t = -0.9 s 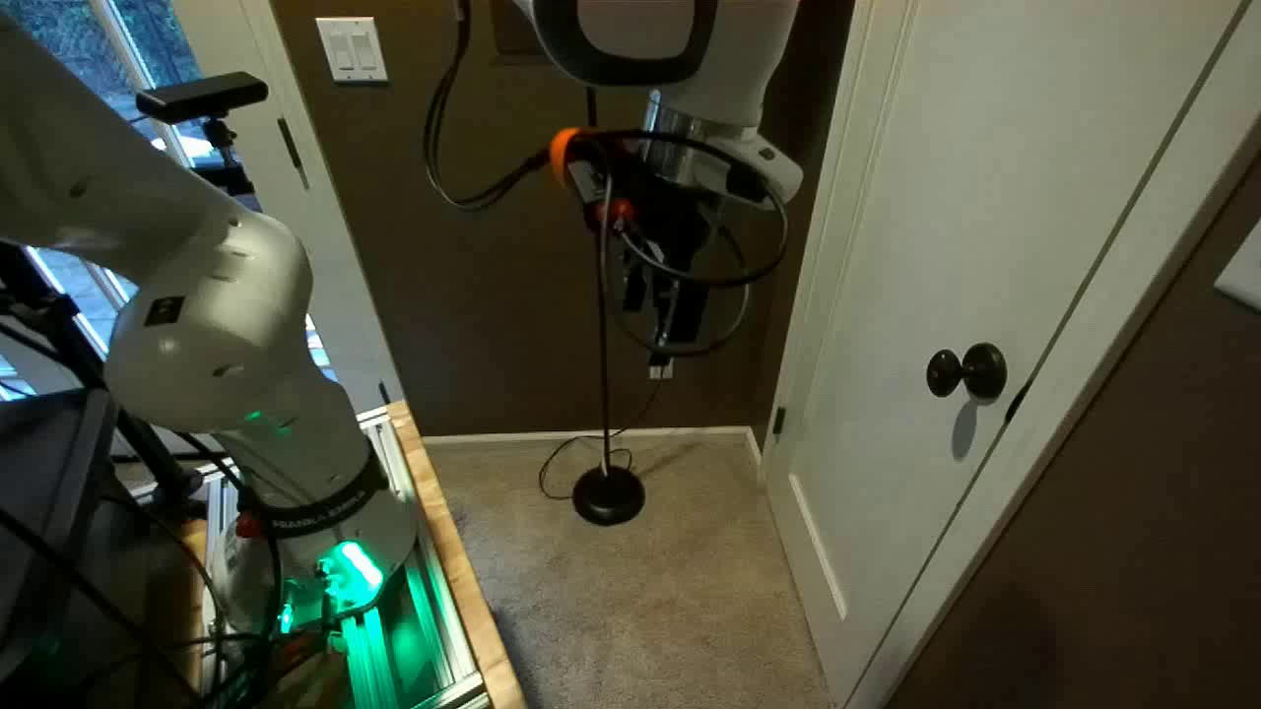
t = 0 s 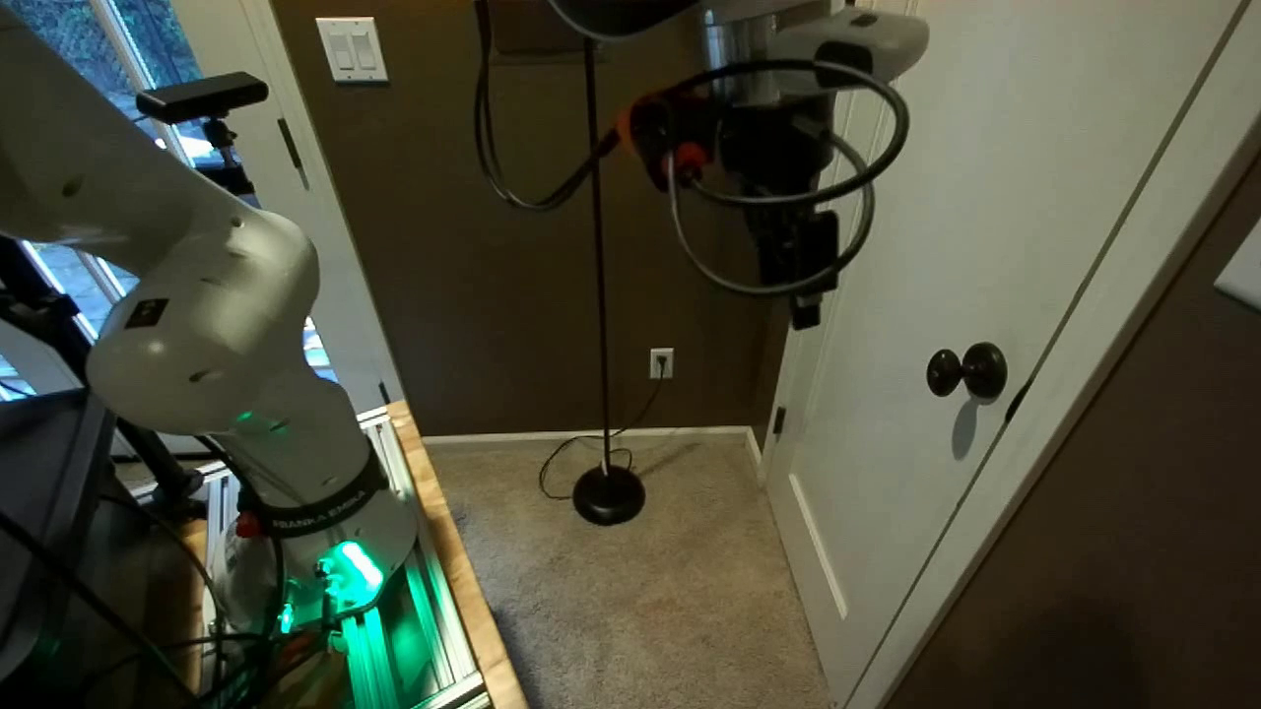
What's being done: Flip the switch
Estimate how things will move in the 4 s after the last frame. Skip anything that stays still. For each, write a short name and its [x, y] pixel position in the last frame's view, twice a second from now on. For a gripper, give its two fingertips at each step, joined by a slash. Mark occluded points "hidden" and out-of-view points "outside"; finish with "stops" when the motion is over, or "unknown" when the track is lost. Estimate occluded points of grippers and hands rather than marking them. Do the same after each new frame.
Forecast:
gripper: [802, 329]/[772, 288] [972, 236]/[952, 220] [1068, 209]/[1067, 209] [1084, 208]/[1083, 208] [1201, 205]/[1200, 205] outside outside [1033, 253]/[1032, 253] [917, 293]/[904, 282]

